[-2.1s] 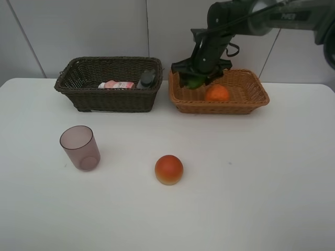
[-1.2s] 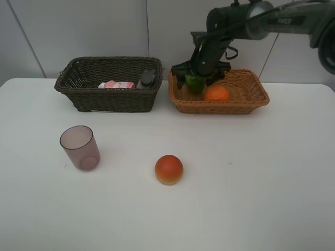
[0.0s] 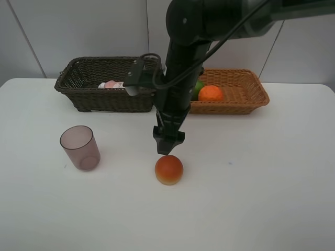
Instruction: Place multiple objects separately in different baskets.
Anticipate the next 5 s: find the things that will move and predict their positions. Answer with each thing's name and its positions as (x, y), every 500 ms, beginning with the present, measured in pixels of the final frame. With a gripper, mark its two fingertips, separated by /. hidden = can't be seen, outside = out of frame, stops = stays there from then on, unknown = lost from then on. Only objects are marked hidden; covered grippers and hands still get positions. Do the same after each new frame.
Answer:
red-orange peach: (169, 170) (169, 170) (169, 170) (169, 170) (169, 170) (169, 170) (170, 172) (169, 171) (168, 160) (177, 120) (205, 89)
right gripper: (163, 154)/(168, 143) (168, 172)/(167, 156) (171, 179)/(167, 161) (171, 185)/(167, 164) (173, 190)/(167, 167) (175, 192)/(167, 168) (173, 189)/(167, 167) (172, 187)/(167, 167) (167, 175)/(168, 156) (164, 128)/(185, 116) (191, 93)/(219, 84)

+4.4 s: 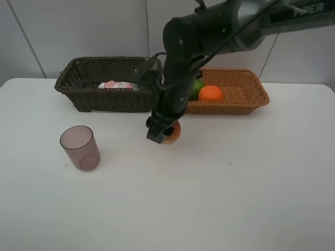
red-orange peach: (168, 131) (201, 91) (217, 86) (233, 81) (229, 88) (227, 91) stops
right gripper: (155, 142)/(173, 129) (186, 95)/(214, 85) (205, 88)/(230, 82) (222, 82)/(246, 79) (219, 86)/(246, 85) (216, 82)/(246, 82) (207, 83)/(240, 80) (231, 84)/(269, 83) outside outside outside

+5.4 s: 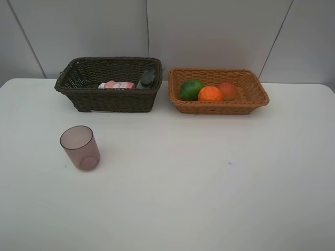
translucent mauve cup: (81, 148) (81, 148) (81, 148) (81, 148) (81, 148) (81, 148) (81, 148) (81, 148) (82, 148) (80, 147) (80, 140)
left gripper: outside outside outside outside (22, 146)/(26, 137) (51, 141)/(55, 133) (78, 140)/(82, 132) (80, 147)/(86, 141) (79, 149)/(88, 146) (79, 151)/(84, 146) (78, 143)/(83, 138)

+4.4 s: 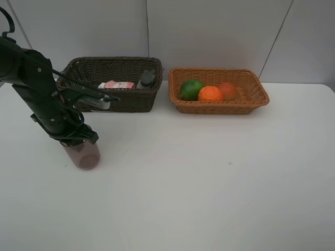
translucent mauve cup: (80, 147) (80, 146) (80, 102) (83, 61) (100, 51) (121, 75) (120, 79) stops
left gripper: (79, 151)/(84, 146) (79, 149)/(84, 144) (74, 100)/(81, 96) (75, 58)/(82, 55) (91, 50)/(98, 48) (112, 75)/(118, 72) (113, 81)/(119, 78) (94, 73)/(116, 69) (57, 59)/(94, 57) (25, 47)/(69, 49) outside

